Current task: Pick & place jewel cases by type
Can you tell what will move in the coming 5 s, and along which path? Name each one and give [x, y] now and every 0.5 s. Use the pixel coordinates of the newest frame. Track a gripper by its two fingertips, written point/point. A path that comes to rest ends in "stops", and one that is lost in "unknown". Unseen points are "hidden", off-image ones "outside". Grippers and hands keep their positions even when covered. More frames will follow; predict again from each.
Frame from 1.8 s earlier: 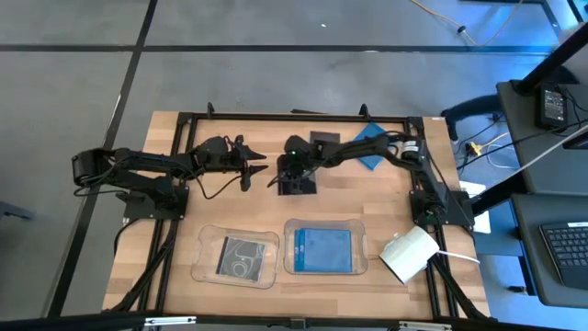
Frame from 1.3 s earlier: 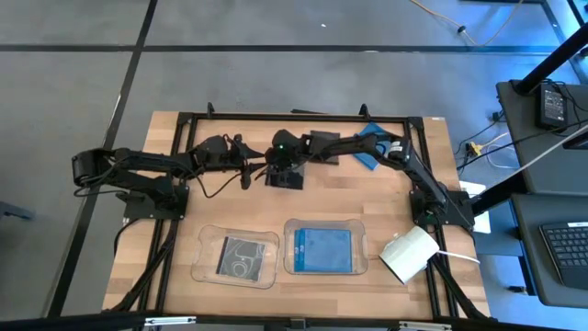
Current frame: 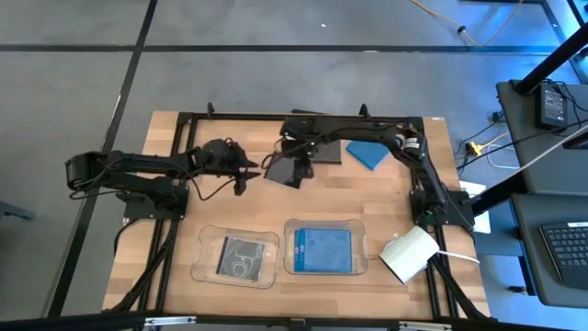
robot's right gripper: [296, 165]/[295, 158] [309, 159]/[308, 151] [309, 168]/[307, 161] [307, 167]/[305, 160] [304, 170]/[303, 162] [303, 169]/[302, 162] [303, 173]/[301, 165] [303, 177]/[301, 170] [302, 177]/[300, 169] [304, 176]/[301, 164] [304, 167]/[302, 155]

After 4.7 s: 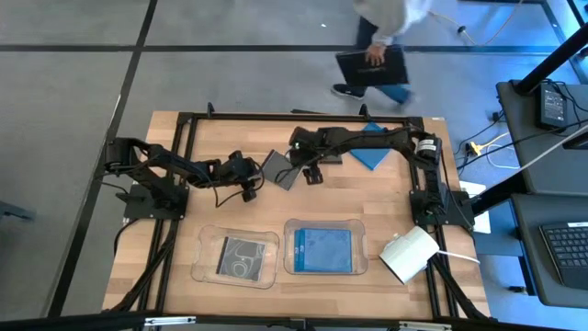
robot's left gripper: [256, 174]/[259, 181] [256, 174]/[259, 181] [256, 173]/[259, 181] [259, 170]/[259, 178] [257, 172]/[259, 179] [261, 175]/[261, 181] [263, 176]/[263, 180] [264, 174]/[263, 180] [264, 169]/[263, 175] [267, 161]/[267, 166] [273, 161]/[273, 166]

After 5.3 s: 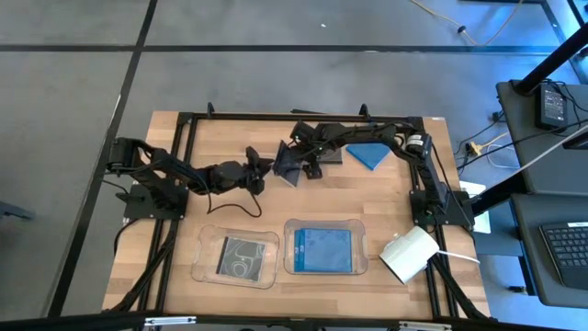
black jewel case: [288, 164] [290, 167] [290, 170] [288, 173] [286, 174] [286, 174] [286, 175] [285, 179] [284, 183] [265, 200] [241, 242]
robot's left gripper: [274, 161]/[274, 165] [278, 165]/[277, 168] [279, 168]/[278, 171] [279, 168]/[278, 171] [278, 172]/[276, 174] [276, 171]/[275, 173] [275, 173]/[274, 174] [275, 173]/[275, 174] [272, 183]/[272, 183] [250, 198]/[251, 200] [227, 237]/[228, 239]
robot's right gripper: [302, 171]/[299, 160] [300, 175]/[297, 163] [300, 176]/[297, 165] [300, 178]/[297, 166] [300, 178]/[296, 166] [300, 178]/[296, 166] [302, 169]/[299, 157] [309, 145]/[309, 131] [323, 130]/[327, 114] [321, 127]/[325, 112] [318, 124]/[323, 109]

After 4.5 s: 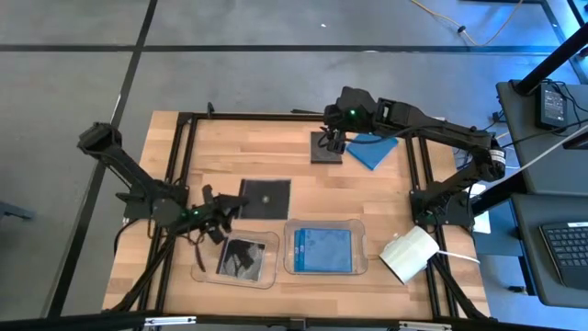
black jewel case: [265, 200] [241, 242] [239, 257] [241, 251] [242, 253] [245, 255] [249, 263] [248, 273] [248, 273] [247, 272] [249, 268]
robot's left gripper: [250, 198]/[251, 200] [227, 237]/[228, 239] [228, 253]/[227, 256] [234, 251]/[233, 254] [235, 248]/[234, 251] [235, 259]/[235, 261] [240, 265]/[239, 267] [236, 277]/[235, 278] [238, 276]/[236, 277] [240, 273]/[235, 276] [234, 257]/[227, 261]
robot's right gripper: [321, 127]/[325, 112] [318, 124]/[323, 109] [315, 125]/[321, 110] [310, 131]/[315, 116] stops

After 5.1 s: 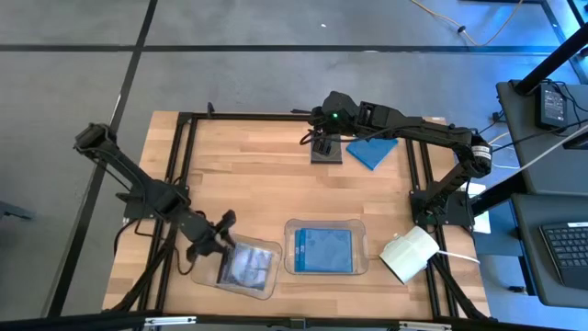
black jewel case: [325, 148] [325, 148] [325, 148] [325, 148] [325, 148] [325, 148] [320, 147] [313, 144] [306, 142] [302, 140] [301, 139]
blue disc case: [371, 146] [371, 146] [371, 146] [371, 146] [371, 146] [371, 146] [359, 155] [341, 168] [322, 180] [311, 181] [307, 179]
robot's left gripper: [235, 249]/[229, 254] [248, 220]/[245, 227] [252, 171]/[253, 179] [270, 164]/[269, 172] [284, 159]/[285, 166] [287, 158]/[288, 164] [286, 159]/[287, 165] [284, 161]/[285, 167] [284, 162]/[284, 168] [278, 167]/[278, 174] [278, 174]/[276, 179]
robot's right gripper: [309, 130]/[314, 115] [309, 130]/[313, 115] [308, 144]/[312, 130] [331, 126]/[341, 117] [351, 122]/[363, 118] [357, 139]/[368, 134] [360, 152]/[370, 147] [344, 173]/[353, 165] [315, 193]/[321, 183] [301, 189]/[305, 179] [311, 178]/[318, 169]

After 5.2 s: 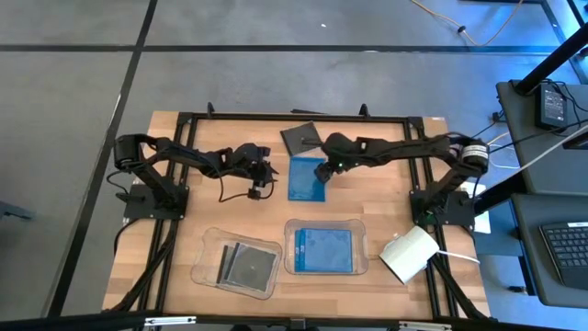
blue disc case: [307, 179] [307, 179] [307, 179] [307, 179] [311, 177] [311, 175] [311, 173] [306, 168] [300, 160] [306, 170] [311, 193]
robot's left gripper: [279, 175]/[277, 180] [281, 175]/[279, 183] [282, 176]/[280, 184] [284, 180]/[283, 184] [293, 183]/[292, 184] [292, 182]/[292, 182] [293, 175]/[293, 176] [287, 148]/[287, 150] [262, 117]/[263, 118] [250, 124]/[251, 125] [250, 126]/[251, 127]
robot's right gripper: [315, 172]/[324, 166] [321, 174]/[329, 170] [320, 174]/[329, 170] [317, 176]/[326, 173] [314, 176]/[322, 174] [311, 181]/[318, 177] [313, 180]/[315, 179] [310, 179]/[311, 178] [305, 166]/[305, 166] [311, 166]/[311, 166] [322, 210]/[322, 210]

